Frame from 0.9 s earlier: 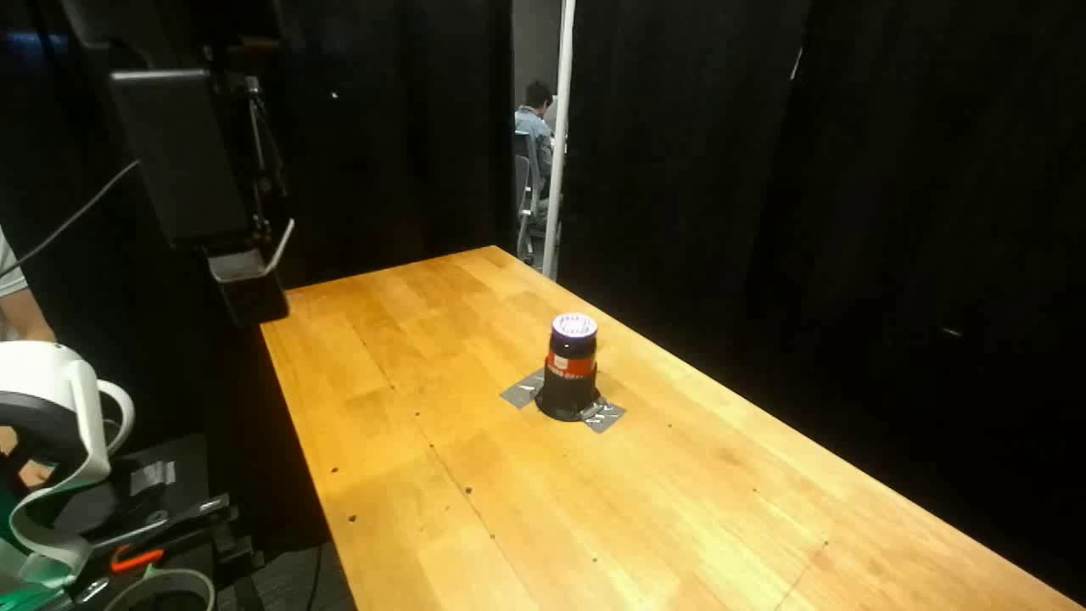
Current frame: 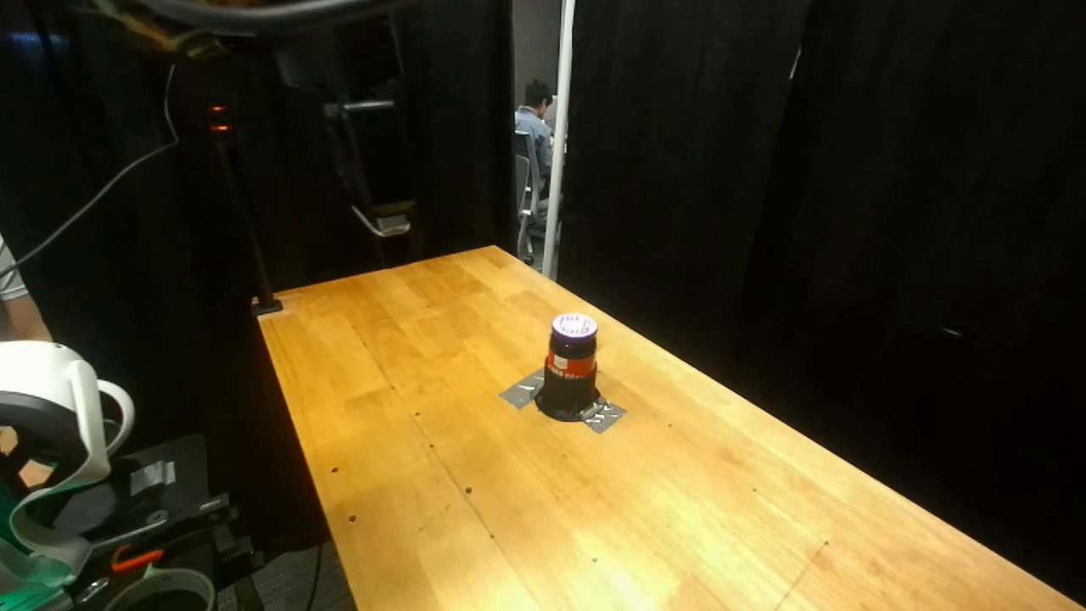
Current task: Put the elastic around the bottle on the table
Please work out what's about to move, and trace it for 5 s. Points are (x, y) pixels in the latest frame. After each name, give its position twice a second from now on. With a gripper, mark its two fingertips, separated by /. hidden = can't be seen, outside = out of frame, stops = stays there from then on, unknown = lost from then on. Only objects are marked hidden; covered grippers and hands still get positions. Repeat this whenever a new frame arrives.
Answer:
thin elastic band: (380, 221) (492, 260) (549, 285) (578, 303) (596, 319) (588, 338) (576, 341) (564, 343) stops
gripper: (400, 265)/(377, 236) (526, 289)/(490, 262) (578, 318)/(544, 289) (596, 329)/(564, 300) (611, 342)/(581, 313) (606, 365)/(577, 335) (585, 361)/(557, 330) (571, 368)/(543, 333) (564, 376)/(538, 342) (548, 370)/(538, 356) (545, 366)/(542, 362)

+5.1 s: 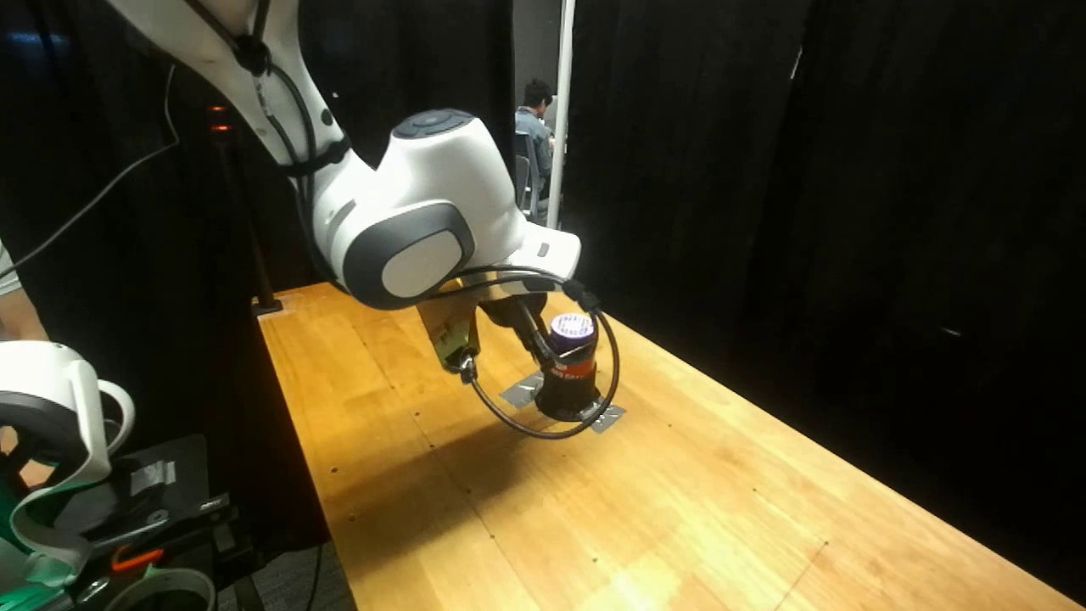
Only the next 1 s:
gripper: (546, 366)/(542, 362) (530, 347)/(528, 344) (526, 340)/(524, 335)

